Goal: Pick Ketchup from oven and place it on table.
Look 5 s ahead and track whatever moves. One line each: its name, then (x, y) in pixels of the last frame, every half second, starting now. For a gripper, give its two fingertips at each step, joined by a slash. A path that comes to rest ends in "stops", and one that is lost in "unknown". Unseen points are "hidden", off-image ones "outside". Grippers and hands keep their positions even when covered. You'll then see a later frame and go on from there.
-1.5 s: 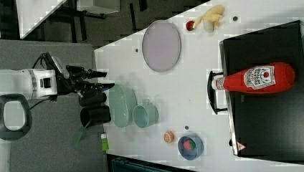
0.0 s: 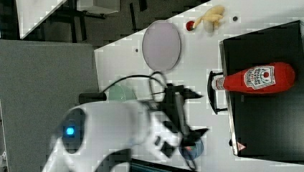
red plush ketchup bottle: (258, 79) (258, 79) (258, 79) (259, 77) (250, 78) (226, 80) (162, 82) (99, 84) (130, 89) (165, 94) (183, 97)
robot gripper: (203, 96)/(209, 129) (220, 83)/(225, 117) (237, 70)/(241, 104) (243, 69)/(246, 93) (233, 73)/(235, 90) (210, 75)/(212, 92) (153, 78)/(158, 94) (95, 81)/(104, 95) (127, 86)/(135, 99) (162, 91)/(171, 104) (160, 88)/(169, 102)

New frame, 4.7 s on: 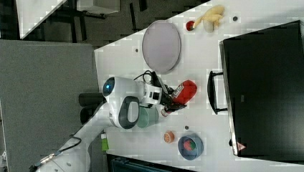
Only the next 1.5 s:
red plush ketchup bottle: (181, 96) (184, 97) (187, 98) (189, 99)
robot gripper: (177, 93)/(186, 105) (146, 84)/(156, 99) (114, 76)/(126, 93) (86, 68)/(100, 88)

